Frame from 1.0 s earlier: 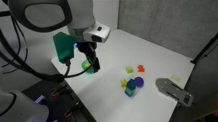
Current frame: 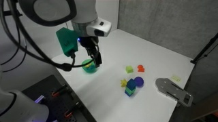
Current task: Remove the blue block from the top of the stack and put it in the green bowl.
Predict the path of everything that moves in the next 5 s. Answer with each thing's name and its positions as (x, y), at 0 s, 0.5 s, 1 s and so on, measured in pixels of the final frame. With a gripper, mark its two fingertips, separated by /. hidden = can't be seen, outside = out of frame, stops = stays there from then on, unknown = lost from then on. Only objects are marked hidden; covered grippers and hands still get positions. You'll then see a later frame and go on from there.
dark blue block: (131, 84) (131, 84) (131, 84) (131, 84) (131, 84) (131, 84) (131, 84) (132, 77) (128, 67) (114, 60) (99, 60)
gripper: (97, 68)/(90, 57) (104, 56)/(97, 48) (115, 57)/(109, 49) (124, 64)/(116, 58) (133, 74)/(124, 67) (138, 83)/(129, 75) (136, 87)/(128, 79) (135, 84)/(130, 80) (133, 68)/(128, 64) (115, 61)/(111, 58) (99, 61)/(94, 58)

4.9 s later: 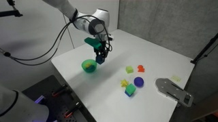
dark blue block: (100, 60) (94, 59) (92, 59) (90, 59) (89, 59) (90, 60) (91, 61) stops
gripper: (102, 61)/(98, 58) (94, 60)/(90, 58) (94, 60)/(90, 58) (93, 59)/(88, 58) (91, 59)/(86, 59) (93, 61)/(88, 60) (94, 61)/(87, 59) (96, 57)/(88, 54) (103, 59)/(95, 55) (108, 56)/(99, 51) (105, 44)/(94, 39)

